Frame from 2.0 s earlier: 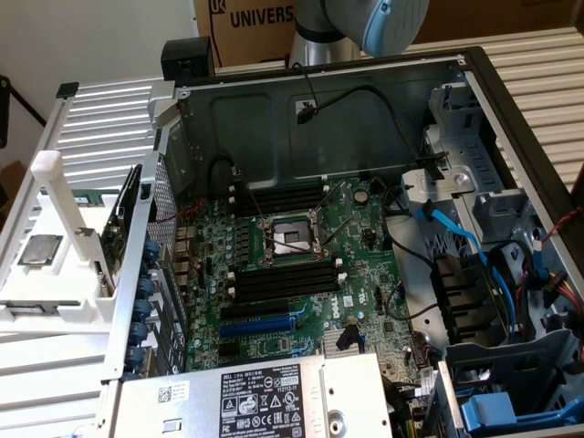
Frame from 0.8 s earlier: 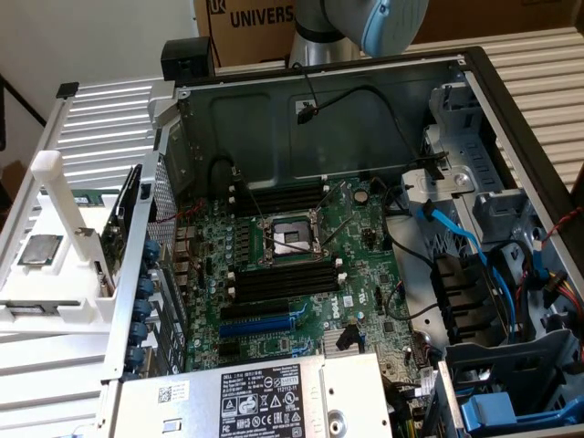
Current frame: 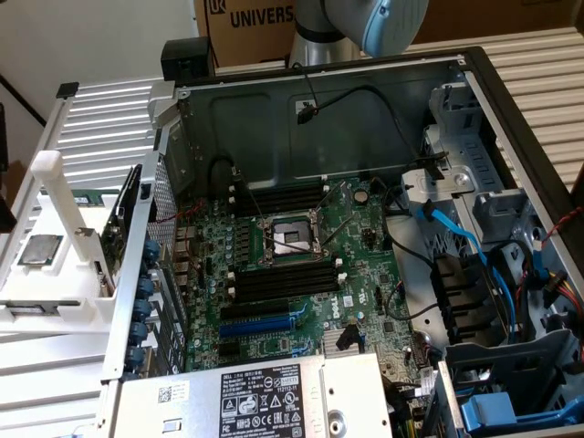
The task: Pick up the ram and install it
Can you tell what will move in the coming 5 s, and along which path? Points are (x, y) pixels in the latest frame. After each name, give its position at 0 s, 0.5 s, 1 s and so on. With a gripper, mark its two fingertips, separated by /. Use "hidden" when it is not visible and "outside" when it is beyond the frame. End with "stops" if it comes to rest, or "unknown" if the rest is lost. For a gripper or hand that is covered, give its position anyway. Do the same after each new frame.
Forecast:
black robot gripper: (13, 223)/(3, 232) (16, 231)/(5, 240) (20, 245)/(9, 254) (25, 265)/(14, 275) (24, 275)/(13, 285) (30, 282)/(19, 292) (36, 286)/(26, 297) (36, 284)/(26, 302) (37, 286)/(27, 306) (42, 290)/(32, 310) (45, 292)/(35, 312)

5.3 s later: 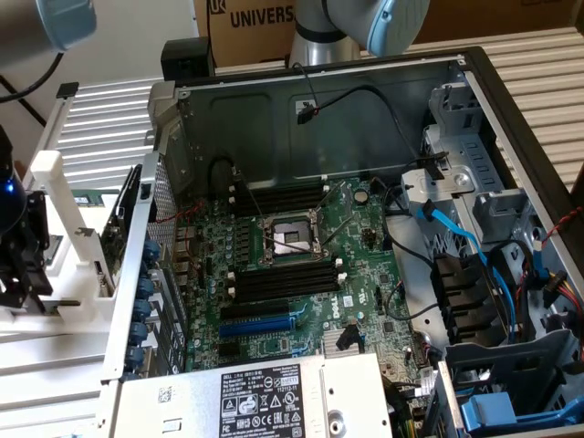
RAM stick: (36, 307) (36, 307) (36, 307) (36, 307) (36, 307) (36, 307) (36, 305) (36, 303) (31, 295) (26, 286) (21, 276)
black robot gripper: (47, 293)/(37, 313) (49, 295)/(39, 315) (50, 297)/(41, 315) (49, 301)/(42, 314) (48, 303)/(43, 312) (48, 305)/(44, 312) (47, 305)/(44, 310) (46, 302)/(43, 307) (41, 293)/(38, 299) (35, 283)/(32, 289) (29, 273)/(26, 279)

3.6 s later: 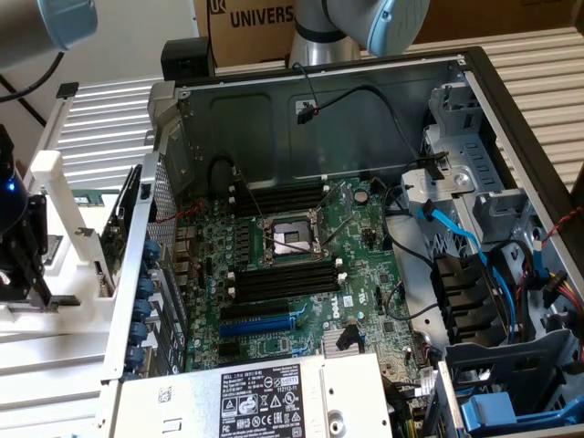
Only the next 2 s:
RAM stick: (36, 302) (30, 293) (25, 284) (20, 275) (15, 266)
black robot gripper: (46, 301)/(43, 307) (40, 291)/(37, 297) (34, 281)/(31, 287) (28, 271)/(25, 277) (22, 260)/(19, 267)

